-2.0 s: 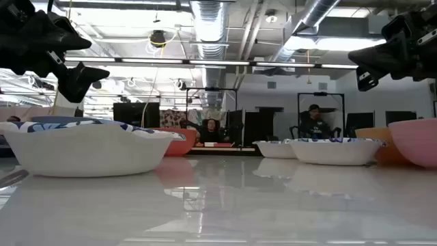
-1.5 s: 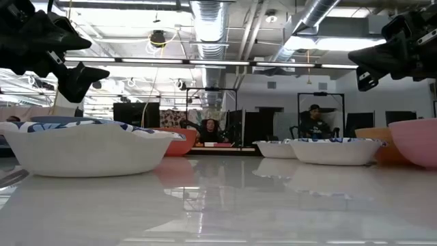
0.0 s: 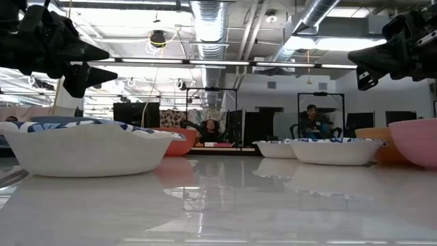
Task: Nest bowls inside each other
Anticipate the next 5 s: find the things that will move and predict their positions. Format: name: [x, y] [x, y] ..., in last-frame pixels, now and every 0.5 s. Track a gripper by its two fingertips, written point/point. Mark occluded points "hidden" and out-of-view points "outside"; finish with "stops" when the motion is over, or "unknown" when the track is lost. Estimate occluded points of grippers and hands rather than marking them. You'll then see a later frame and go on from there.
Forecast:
white paper bowl with blue pattern: [335, 151] [335, 151] [335, 151] [335, 151] [335, 151] [335, 151] [335, 151] [335, 151] [335, 151] [311, 138] [200, 59]
robot's left gripper: [114, 76]/[107, 59] [114, 76]/[110, 56] [116, 60]/[111, 35] [117, 32]/[116, 9] [132, 31]/[133, 20] [121, 32]/[123, 25] [118, 34]/[120, 29] stops
robot's right gripper: [349, 59]/[347, 61] [350, 53]/[347, 55] [348, 37]/[346, 39] outside [302, 22]/[302, 27] [274, 55]/[273, 57] [298, 91]/[296, 89] [313, 130]/[311, 122] [330, 157]/[327, 145] [303, 130]/[303, 130] [218, 47]/[218, 47]

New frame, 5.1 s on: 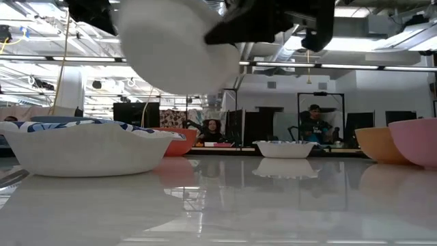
white paper bowl with blue pattern: [89, 148] [91, 148] [101, 148] [120, 148] stops
white paper bowl with blue pattern: [178, 44] [139, 68] [111, 98] [118, 109] [122, 117] [122, 130] [122, 139] stops
robot's left gripper: [118, 35]/[122, 27] [119, 34]/[122, 26] [118, 36]/[121, 28] [118, 36]/[122, 28] [121, 40]/[127, 36] [120, 47]/[127, 46] [117, 74]/[122, 81] [113, 111]/[120, 117] [117, 128]/[121, 136] [105, 136]/[109, 145] [108, 143]/[108, 143]
robot's right gripper: [205, 39]/[205, 39] [163, 68]/[163, 68] [168, 113]/[168, 113] [172, 118]/[168, 114] [174, 117]/[162, 106] [184, 57]/[171, 49] [239, 10]/[224, 11] [264, 10]/[247, 14] [270, 15]/[254, 20] stops

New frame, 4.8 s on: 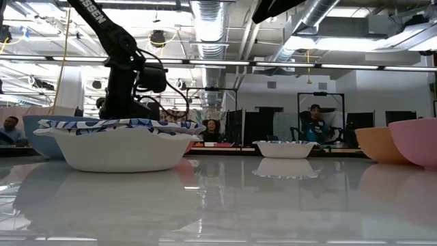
white paper bowl with blue pattern: hidden hidden [139, 116] [147, 73] [156, 29] [158, 22] [159, 23] [163, 22] [172, 25] [173, 31] [146, 53]
red plastic bowl: [170, 141] [170, 141] [185, 142] stops
robot's left gripper: [106, 141]/[108, 145] [114, 141]/[114, 141] [139, 107]/[139, 107] [143, 55]/[143, 55] [130, 12]/[130, 12] [123, 18]/[123, 18] [120, 18]/[120, 18] [121, 16]/[121, 16] outside outside outside
robot's right gripper: [271, 13]/[254, 20] [267, 21]/[253, 26] [268, 43]/[258, 46] outside/[260, 2] outside outside [208, 45]/[197, 29] [208, 42]/[207, 41] [205, 40]/[205, 40] [204, 49]/[204, 48] [182, 80]/[181, 80]

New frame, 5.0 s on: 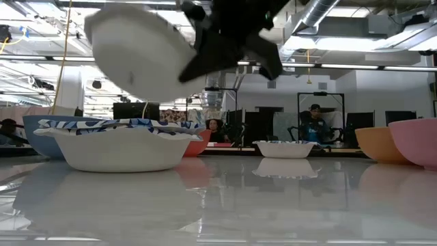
white paper bowl with blue pattern: [146, 53] [145, 77] [139, 79] [131, 82] [124, 113] [119, 97] [122, 130] stops
robot's right gripper: [182, 80]/[181, 80] [194, 108]/[193, 107] [195, 108]/[193, 107] [189, 105]/[184, 101] [191, 107]/[178, 97] [191, 77]/[177, 66] [217, 92]/[208, 84] [267, 120]/[268, 113] [268, 134]/[269, 126] [272, 147]/[272, 138] [268, 139]/[268, 139]

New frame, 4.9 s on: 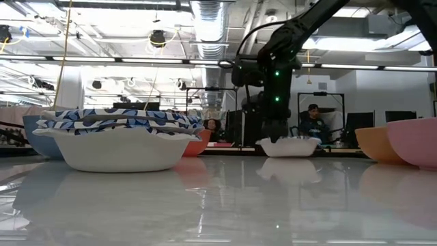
white paper bowl with blue pattern: [289, 146] [257, 120] [199, 92] [156, 67] [146, 72] [137, 77] [128, 82] [122, 94] [124, 122] stops
robot's left gripper: outside outside outside outside outside outside outside outside [102, 16]/[98, 13] [78, 63]/[71, 63] [71, 107]/[64, 108]
robot's right gripper: [272, 141]/[272, 141] [248, 106]/[248, 106] [210, 71]/[210, 71] [188, 43]/[188, 43] [184, 32]/[184, 32] [178, 44]/[178, 44] [171, 60]/[169, 57] [178, 64]/[165, 52] [176, 39]/[162, 29] [185, 44]/[170, 38] [191, 53]/[176, 48]

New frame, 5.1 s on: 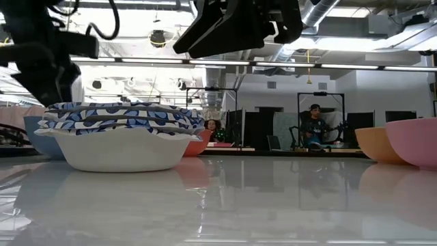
blue plastic bowl: [66, 137] [70, 137] [75, 128] [101, 88] [115, 62] [135, 48] [143, 45] [150, 46] [156, 54] [148, 71] [137, 90]
robot's left gripper: [70, 114]/[63, 115] [68, 128]/[65, 129] [84, 119]/[84, 119] [97, 73]/[97, 73] [86, 40]/[86, 40] [98, 30]/[98, 30] [108, 22]/[108, 22] [126, 27]/[121, 26] [123, 12]/[99, 2] [114, 1]/outside outside
robot's right gripper: [191, 54]/[176, 49] [192, 61]/[178, 56] [193, 66]/[182, 61] [199, 39]/[188, 33] outside outside [178, 12]/[161, 7] [166, 43]/[165, 43] [159, 49]/[159, 49] [156, 55]/[156, 55] [140, 93]/[139, 93]

